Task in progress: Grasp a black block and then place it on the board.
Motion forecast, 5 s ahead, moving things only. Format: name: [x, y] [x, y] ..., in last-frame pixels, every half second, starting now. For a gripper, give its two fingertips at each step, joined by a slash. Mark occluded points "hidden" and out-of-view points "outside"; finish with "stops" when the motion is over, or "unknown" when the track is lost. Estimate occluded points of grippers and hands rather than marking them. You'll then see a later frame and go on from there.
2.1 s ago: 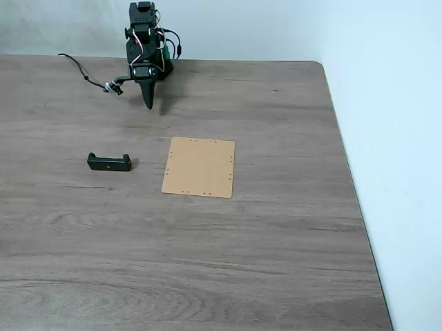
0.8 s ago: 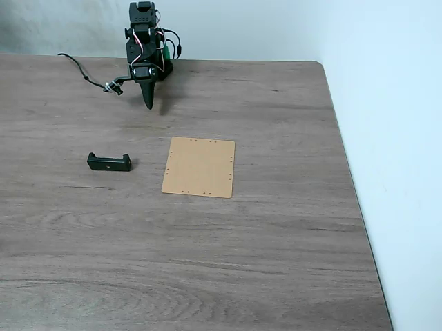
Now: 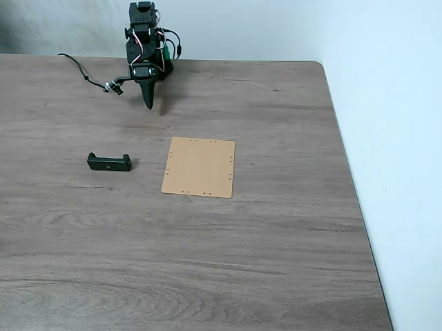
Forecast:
gripper: [150, 111]/[150, 111] [150, 111]/[150, 111] [148, 112]/[148, 112] [137, 110]/[137, 110] [113, 114]/[113, 114] [106, 129]/[110, 129] [102, 144]/[119, 142] [88, 155]/[107, 150] [89, 170]/[106, 163] [98, 175]/[101, 174] [104, 170]/[104, 170]

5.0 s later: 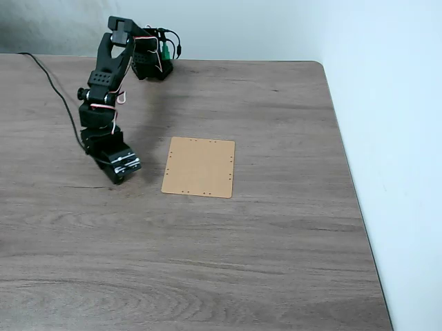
black block: [110, 166] [152, 150] [189, 148] [198, 154] [197, 163] [200, 164] stops
gripper: [104, 170]/[104, 170] [146, 154]/[146, 154] [190, 153]/[190, 153] [197, 159]/[197, 159] [195, 165]/[200, 165] [194, 168]/[208, 167] [188, 146]/[189, 146] [170, 114]/[170, 114] [153, 105]/[153, 105] [154, 109]/[154, 109] [154, 109]/[154, 109]

